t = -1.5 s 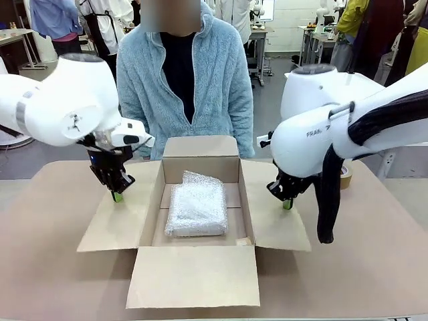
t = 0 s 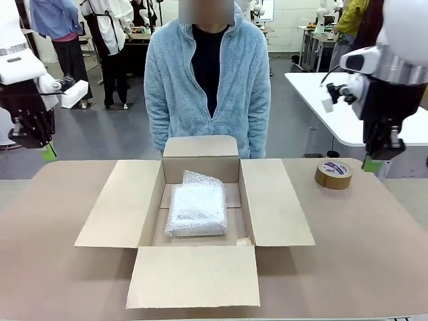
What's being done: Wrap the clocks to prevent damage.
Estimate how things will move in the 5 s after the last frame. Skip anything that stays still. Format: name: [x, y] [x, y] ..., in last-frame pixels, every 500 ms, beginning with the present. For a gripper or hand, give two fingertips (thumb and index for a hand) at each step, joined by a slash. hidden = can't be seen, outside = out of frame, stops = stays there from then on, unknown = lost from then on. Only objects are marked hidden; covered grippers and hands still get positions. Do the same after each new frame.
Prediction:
hand on the left: outside outside outside outside outside outside outside [165, 169]/[160, 176] [163, 164]/[158, 171] [164, 135]/[170, 133] [145, 176]/[145, 192]
hand on the right: outside outside outside outside outside outside [232, 145]/[237, 159] [226, 143]/[231, 154] [206, 156]/[217, 169] [205, 157]/[218, 172] [205, 158]/[219, 174]
robot's left gripper: [52, 159]/[52, 159] [53, 158]/[53, 158] [66, 158]/[66, 158] [46, 161]/[46, 160] [45, 165]/[45, 165] [45, 165]/[45, 165] [46, 169]/[46, 169] stops
robot's right gripper: [370, 171]/[371, 171] [368, 171]/[368, 171] [344, 179]/[344, 180] [366, 180]/[366, 180] [370, 195]/[370, 196] [369, 195]/[369, 195] [366, 186]/[366, 186] stops

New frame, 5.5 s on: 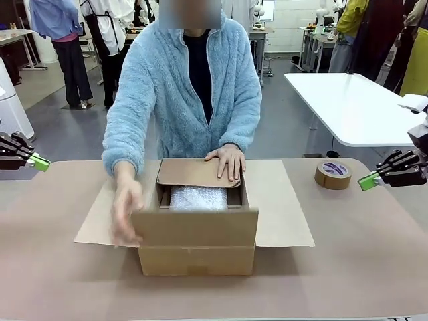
hand on the left: [140, 209]/[139, 242] [160, 201]/[150, 230] [180, 193]/[162, 218] [191, 189]/[169, 210] [189, 190]/[169, 209] [188, 189]/[169, 208] [187, 190]/[169, 208] stops
hand on the right: [205, 159]/[219, 177] [224, 157]/[235, 170] [243, 156]/[250, 163] [252, 158]/[256, 164] [246, 167]/[249, 175] outside outside outside outside outside outside
robot's right gripper: [364, 187]/[364, 187] [364, 187]/[364, 187] [364, 187]/[364, 187] [364, 187]/[364, 187] [364, 187]/[364, 187] [364, 187]/[364, 187] [352, 200]/[352, 200] [322, 212]/[322, 212] [312, 204]/[312, 204] [313, 205]/[313, 205] [304, 212]/[304, 212]

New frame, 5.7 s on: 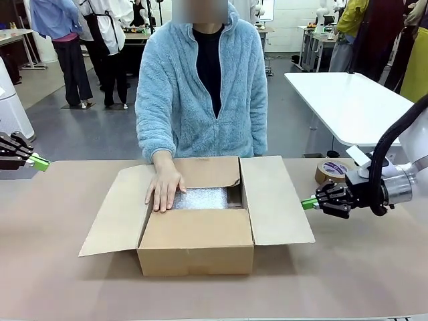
brown cardboard box: [197, 215] [197, 214] [197, 212] [193, 210] [187, 211] [182, 212] [180, 215] stops
hand on the left: [185, 192]/[170, 209] [185, 192]/[170, 209] [185, 192]/[170, 209] [185, 192]/[170, 209] [185, 192]/[170, 209] [184, 193]/[170, 209] [184, 194]/[170, 209] [185, 193]/[170, 207] [183, 176]/[173, 184] [175, 162]/[170, 171] outside
robot's right gripper: [302, 206]/[302, 206] [297, 199]/[297, 199] [294, 190]/[295, 191] [277, 184]/[277, 184] [258, 181]/[258, 181] [244, 189]/[244, 189] [233, 187]/[233, 187] [232, 191]/[232, 191] stops

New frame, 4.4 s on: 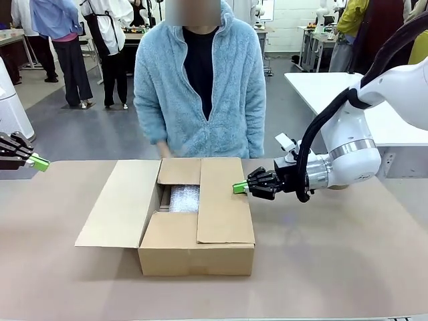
brown cardboard box: [178, 216] [178, 216] [178, 216] [178, 216] [178, 215] [178, 213] [181, 211] [187, 213] [193, 214] [197, 216] [197, 216]
robot's left gripper: [48, 168]/[48, 168] [49, 169]/[49, 169] [69, 203]/[69, 203] [91, 211]/[92, 211] [109, 203]/[109, 203] [107, 199]/[107, 199] [121, 180]/[121, 180] [142, 174]/[142, 174] [153, 182]/[153, 182] [163, 189]/[164, 189] [162, 191]/[162, 190]

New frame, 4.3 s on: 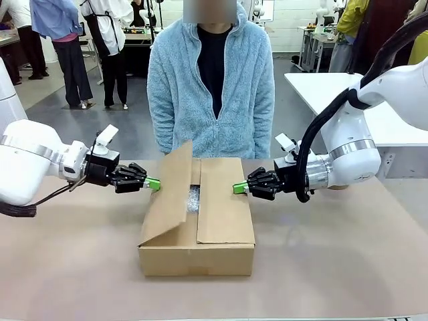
roll of brown packing tape: [333, 175] [333, 175] [333, 175] [300, 160] [218, 123] [202, 131] [198, 146] [196, 154] [197, 164] [196, 169] [195, 167]
hand on the left: outside outside outside [187, 146]/[186, 151] [204, 106]/[211, 102] [194, 122]/[198, 121] [187, 168]/[189, 175] [189, 210]/[188, 220] [195, 242]/[194, 253] [201, 252]/[196, 262] [213, 248]/[201, 257]
hand on the right: outside outside outside [291, 151]/[301, 152] [221, 108]/[225, 115] [203, 112]/[208, 120] [197, 124]/[206, 135] [193, 135]/[204, 145] [194, 146]/[206, 155] [194, 152]/[206, 161] [194, 150]/[205, 160]

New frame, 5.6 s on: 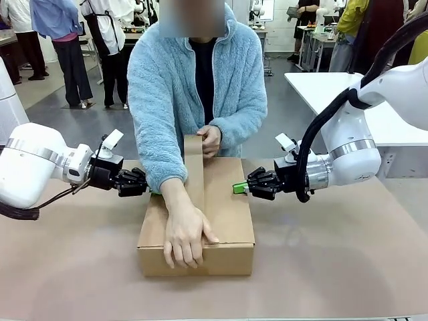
roll of brown packing tape: [194, 152] [196, 148] [198, 141] [200, 146] [201, 156] hidden hidden [254, 154] [334, 175] stops
hand on the left: [217, 241]/[200, 263] [217, 240]/[200, 262] [217, 239]/[199, 262] [217, 237]/[200, 263] [219, 235]/[204, 267] [218, 194]/[213, 217] [215, 155]/[221, 165] [214, 160]/[220, 164] [211, 160]/[218, 166] [191, 164]/[192, 170] [171, 167]/[167, 175]
hand on the right: [198, 133]/[203, 143] [196, 129]/[204, 138] [194, 123]/[205, 131] [199, 130]/[207, 137] [200, 144]/[207, 150] [199, 145]/[207, 151] [205, 144]/[213, 149] [248, 143]/[256, 146] [320, 167]/[334, 167] [289, 168]/[297, 172] [256, 168]/[259, 175]

